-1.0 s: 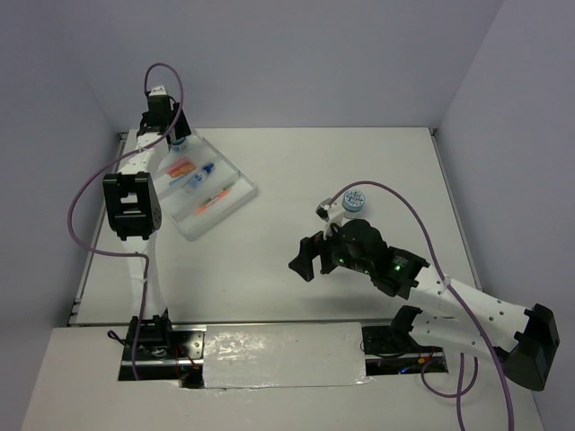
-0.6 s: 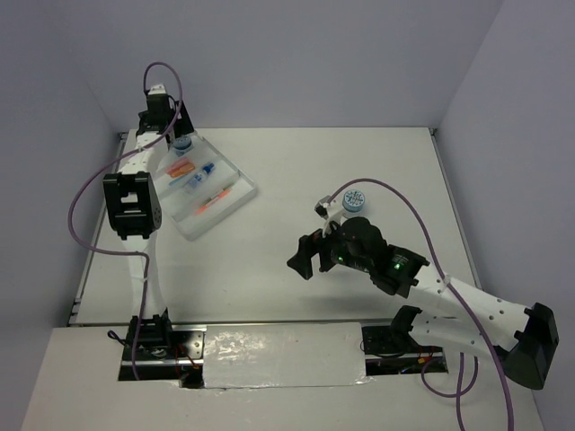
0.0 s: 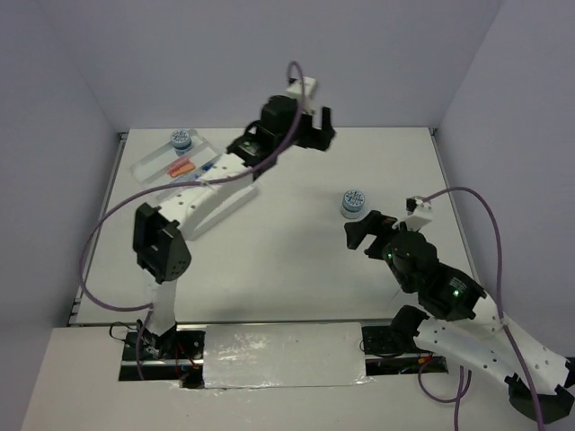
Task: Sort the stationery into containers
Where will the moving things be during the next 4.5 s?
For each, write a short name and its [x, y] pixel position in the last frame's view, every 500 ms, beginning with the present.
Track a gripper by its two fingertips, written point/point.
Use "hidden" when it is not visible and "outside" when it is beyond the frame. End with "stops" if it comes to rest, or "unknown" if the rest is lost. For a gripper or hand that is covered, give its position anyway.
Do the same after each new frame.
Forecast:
blue patterned-lid jar: [353, 204] [352, 205] [351, 206] [350, 206] [297, 158] [165, 144] [148, 154] [155, 158] stops
robot's left gripper: [303, 124]/[332, 131] [345, 184]/[366, 200] [347, 184]/[368, 201] [348, 193]/[364, 206] [296, 152]/[317, 159] [109, 131]/[130, 118] [137, 156]/[156, 144] [141, 157]/[160, 145] [138, 149]/[162, 136] [126, 126]/[155, 110]
robot's right gripper: [345, 222]/[375, 229] [366, 228]/[393, 236] [359, 232]/[387, 235] [356, 232]/[384, 234] [337, 231]/[367, 231] [303, 238]/[332, 233] [301, 238]/[329, 233] [297, 240]/[325, 233] [297, 240]/[325, 233] [307, 226]/[337, 219]

